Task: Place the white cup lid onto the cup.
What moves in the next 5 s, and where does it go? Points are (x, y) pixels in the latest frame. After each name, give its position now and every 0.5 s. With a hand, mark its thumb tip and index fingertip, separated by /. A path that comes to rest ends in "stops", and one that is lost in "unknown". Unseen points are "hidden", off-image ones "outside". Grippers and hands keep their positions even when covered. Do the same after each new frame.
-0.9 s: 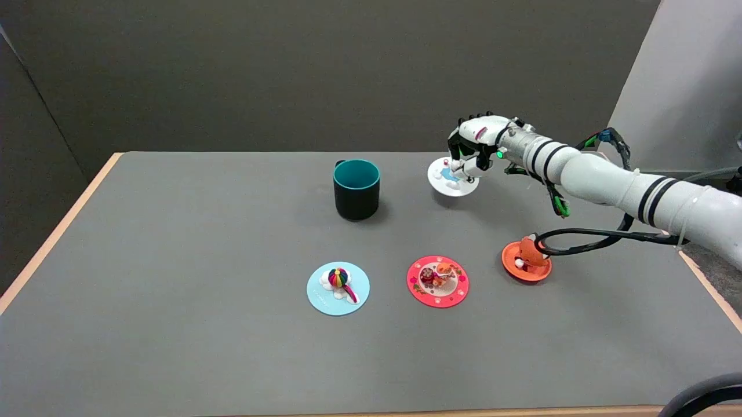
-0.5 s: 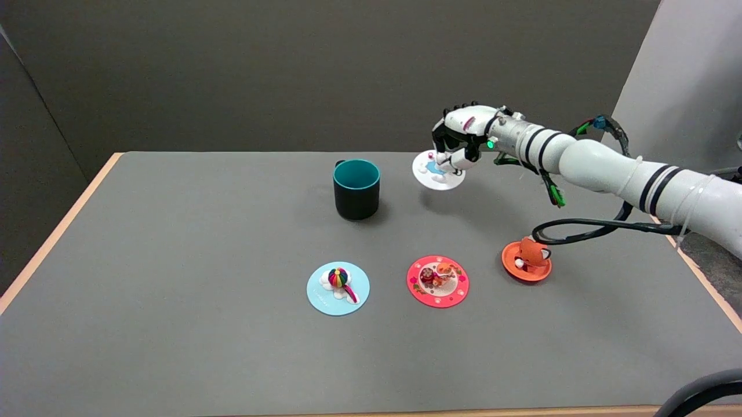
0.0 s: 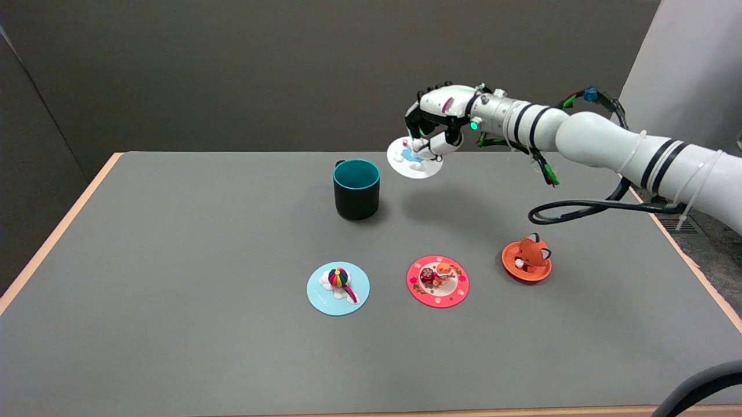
white cup lid with figurine: (415, 156) (394, 151) (378, 154) (365, 159) (361, 160) (356, 164) (355, 167) stops
white five-fingered robot hand: (414, 148)/(415, 139) (393, 142)/(393, 133) (377, 145)/(376, 135) (364, 151)/(362, 141) (359, 152)/(355, 143) (356, 156)/(350, 146) (355, 159)/(349, 150) stops

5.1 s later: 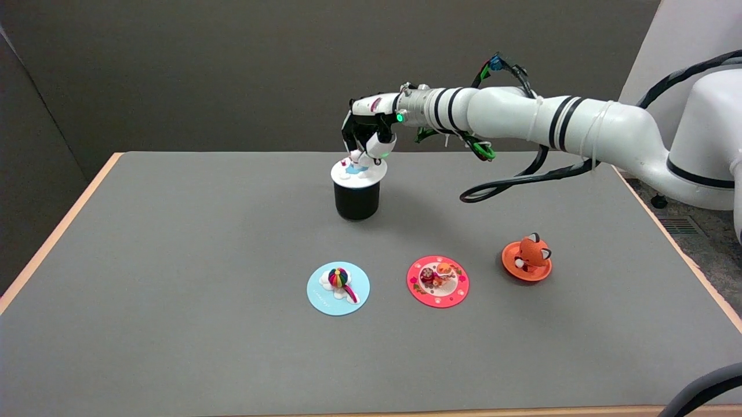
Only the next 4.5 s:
white five-fingered robot hand: (359, 162)/(352, 154) (364, 163)/(350, 158) (365, 163)/(347, 155) (356, 163)/(343, 149) (355, 162)/(343, 138) (375, 152)/(366, 125) (406, 146)/(406, 118) (438, 153)/(443, 126) (464, 160)/(472, 136) (490, 167)/(502, 145)

